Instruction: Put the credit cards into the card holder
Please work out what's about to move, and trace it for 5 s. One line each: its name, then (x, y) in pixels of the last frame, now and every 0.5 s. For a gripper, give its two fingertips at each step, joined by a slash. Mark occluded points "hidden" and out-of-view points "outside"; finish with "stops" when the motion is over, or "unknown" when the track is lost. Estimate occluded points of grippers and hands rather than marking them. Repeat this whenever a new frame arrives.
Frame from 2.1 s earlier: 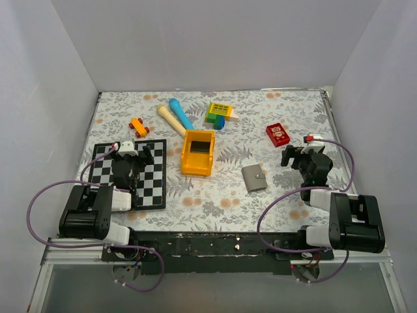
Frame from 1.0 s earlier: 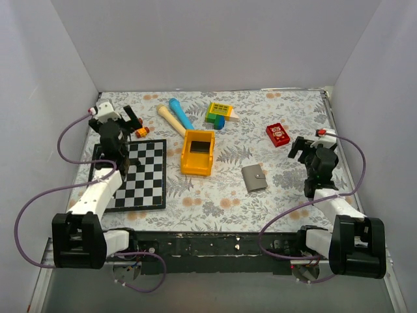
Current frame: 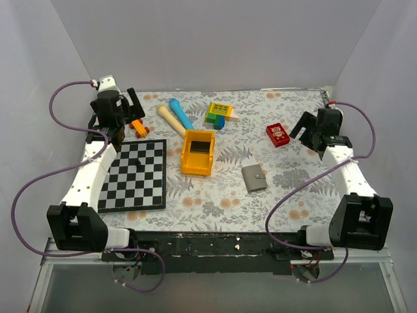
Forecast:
grey card holder wallet: (254, 177) (254, 177) (254, 177) (254, 177) (254, 177) (254, 177) (254, 177) (253, 176) (250, 173) stops
robot's left gripper: (115, 115)/(139, 107) (179, 135)/(203, 135) (201, 149)/(222, 150) (223, 167)/(242, 167) (228, 171)/(246, 169) (228, 171)/(246, 169) (228, 172)/(246, 170) (227, 175)/(246, 173) (228, 172)/(245, 166) (235, 169)/(242, 166) (240, 167)/(241, 166)
robot's right gripper: (292, 134)/(311, 144) (254, 164)/(274, 166) (256, 176)/(270, 177) (257, 177)/(269, 178) (256, 173)/(265, 173) (254, 175)/(262, 176) (258, 176)/(258, 176) (258, 174)/(258, 174) (255, 172)/(255, 172) (251, 172)/(251, 172) (252, 171)/(252, 171)

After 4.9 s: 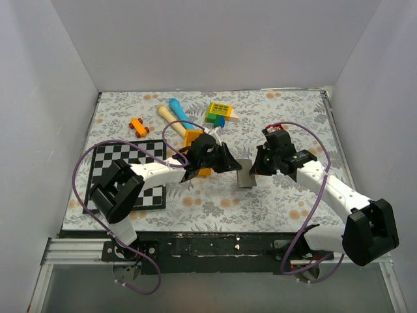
grey card holder wallet: (246, 173) (246, 173) (249, 176) (252, 179) (255, 180) (266, 181) (264, 181) (263, 182) (263, 182) (265, 182) (268, 182)
robot's left gripper: (240, 167)/(241, 167) (240, 167)/(241, 166) (235, 170)/(245, 167) (232, 171)/(245, 168) (232, 176)/(244, 172) (236, 180)/(248, 177) (238, 177)/(250, 174) (239, 177)/(251, 174) (244, 179)/(256, 176) (249, 179)/(259, 176) (251, 180)/(260, 177)
robot's right gripper: (251, 171)/(251, 171) (257, 168)/(257, 168) (261, 167)/(261, 167) (260, 164)/(260, 164) (271, 168)/(271, 168) (282, 181)/(282, 181) (275, 169)/(275, 169) (276, 172)/(276, 172) (285, 179)/(285, 179) (291, 183)/(291, 183) (295, 187)/(295, 187)

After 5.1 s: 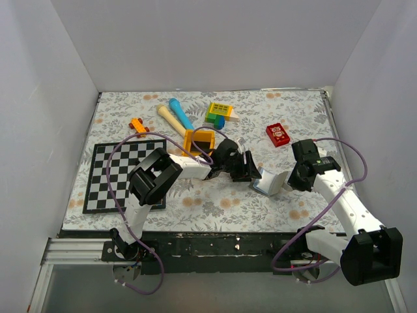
grey card holder wallet: (269, 183) (271, 183) (272, 182) (266, 177) (262, 177) (262, 178) (262, 179) (262, 179) (261, 180) (261, 181) (259, 183)
robot's left gripper: (252, 180)/(261, 177) (255, 180)/(260, 178) (259, 178)/(260, 178) (253, 175)/(254, 174) (250, 169)/(251, 169) (248, 171)/(249, 171) (248, 173)/(249, 173) (248, 172)/(249, 172) (247, 173)/(248, 173) (246, 175)/(247, 175) (243, 181)/(244, 181)
robot's right gripper: (295, 187)/(295, 187) (296, 190)/(296, 190) (296, 191)/(296, 191) (282, 183)/(294, 188) (271, 172)/(281, 176) (268, 173)/(272, 175) (262, 174)/(264, 175) (266, 182)/(271, 185) (266, 184)/(271, 187) (261, 180)/(265, 183) (256, 178)/(261, 181)

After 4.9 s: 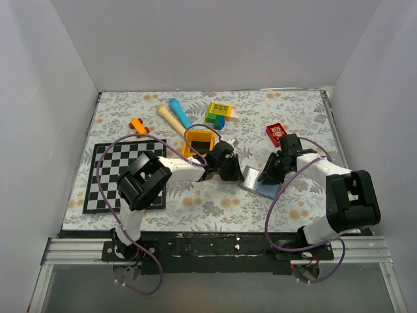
robot's left gripper: (243, 180)/(244, 180) (245, 182)/(245, 182) (243, 182)/(244, 182) (237, 174)/(240, 174) (249, 177)/(250, 177) (253, 188)/(254, 188) (253, 185)/(254, 185) (250, 185)/(251, 185) (250, 185)/(251, 185) (250, 185)/(251, 185) (246, 184)/(249, 185)
robot's right gripper: (258, 179)/(262, 182) (253, 178)/(257, 180) (255, 178)/(259, 181) (256, 179)/(260, 181) (258, 181)/(258, 181) (256, 177)/(256, 177) (250, 176)/(250, 176) (251, 175)/(251, 175) (258, 177)/(261, 178) (262, 183)/(266, 184) (262, 183)/(266, 184)

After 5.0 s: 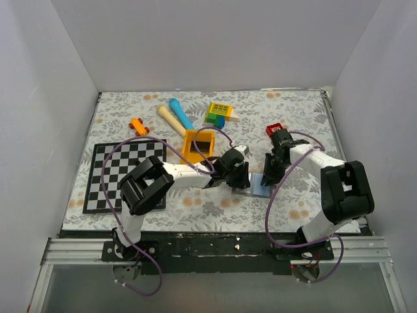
robot's left gripper: (245, 184)/(249, 185) (244, 183)/(246, 184) (244, 184)/(245, 184) (243, 184)/(245, 184) (239, 186)/(240, 187) (244, 185)/(245, 185) (248, 186)/(249, 187) (248, 187)/(249, 188) (249, 187)/(250, 187) (245, 185)/(246, 185) (235, 177)/(236, 177)
robot's right gripper: (262, 183)/(266, 184) (261, 183)/(265, 184) (256, 184)/(260, 185) (249, 183)/(253, 184) (246, 182)/(250, 183) (245, 182)/(249, 183) (245, 181)/(249, 182) (246, 181)/(249, 182) (256, 180)/(256, 180) (261, 183)/(261, 183) (261, 183)/(261, 183)

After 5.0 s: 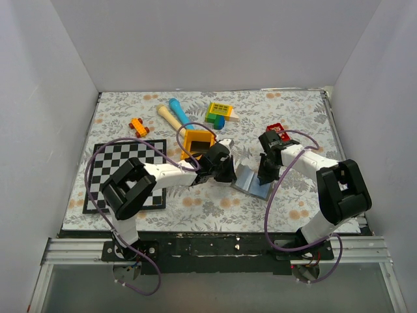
robot's left gripper: (235, 178)/(236, 178) (238, 169)/(239, 169) (252, 181)/(253, 181) (251, 180)/(252, 180) (243, 178)/(244, 178) (239, 177)/(240, 177) (238, 178)/(239, 178) (236, 179)/(236, 180) (236, 179)/(236, 179) (240, 174)/(241, 175) (238, 172)/(239, 172)
robot's right gripper: (261, 183)/(261, 183) (261, 183)/(261, 183) (261, 183)/(261, 183) (260, 183)/(260, 183) (260, 183)/(260, 183) (260, 183)/(260, 183) (253, 193)/(253, 193) (255, 195)/(255, 195) (251, 192)/(251, 192) (248, 190)/(248, 190) (248, 184)/(248, 184)

